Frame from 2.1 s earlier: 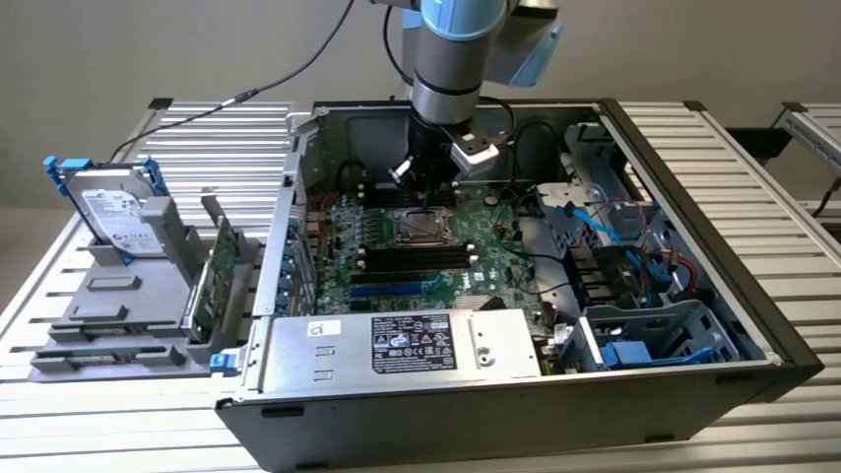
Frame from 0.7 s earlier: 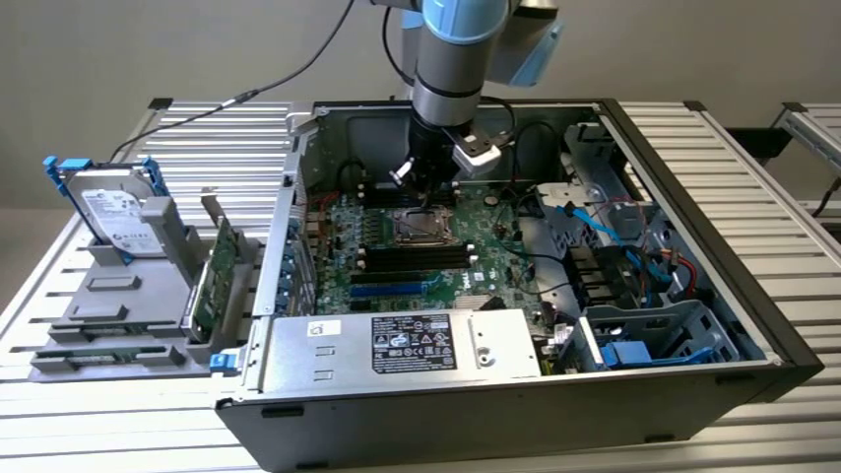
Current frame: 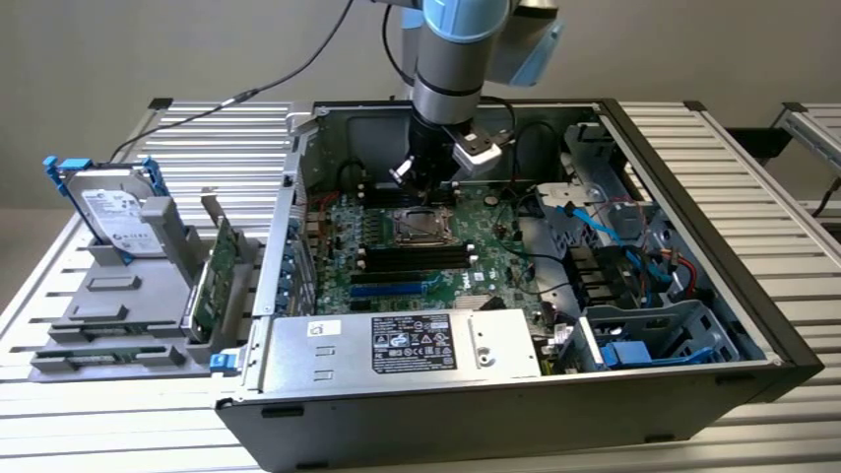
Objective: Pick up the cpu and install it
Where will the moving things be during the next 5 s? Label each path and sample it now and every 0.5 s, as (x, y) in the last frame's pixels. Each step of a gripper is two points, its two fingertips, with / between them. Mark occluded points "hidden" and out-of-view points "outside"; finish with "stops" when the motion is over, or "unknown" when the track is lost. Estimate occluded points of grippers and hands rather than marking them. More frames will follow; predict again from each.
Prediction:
gripper: (424, 201)/(424, 201) (424, 196)/(424, 195) (423, 192)/(423, 192) (419, 188)/(420, 188) (408, 185)/(408, 185) (397, 182)/(397, 182) (395, 184)/(395, 184) (394, 186)/(395, 186) (392, 188)/(393, 188) stops

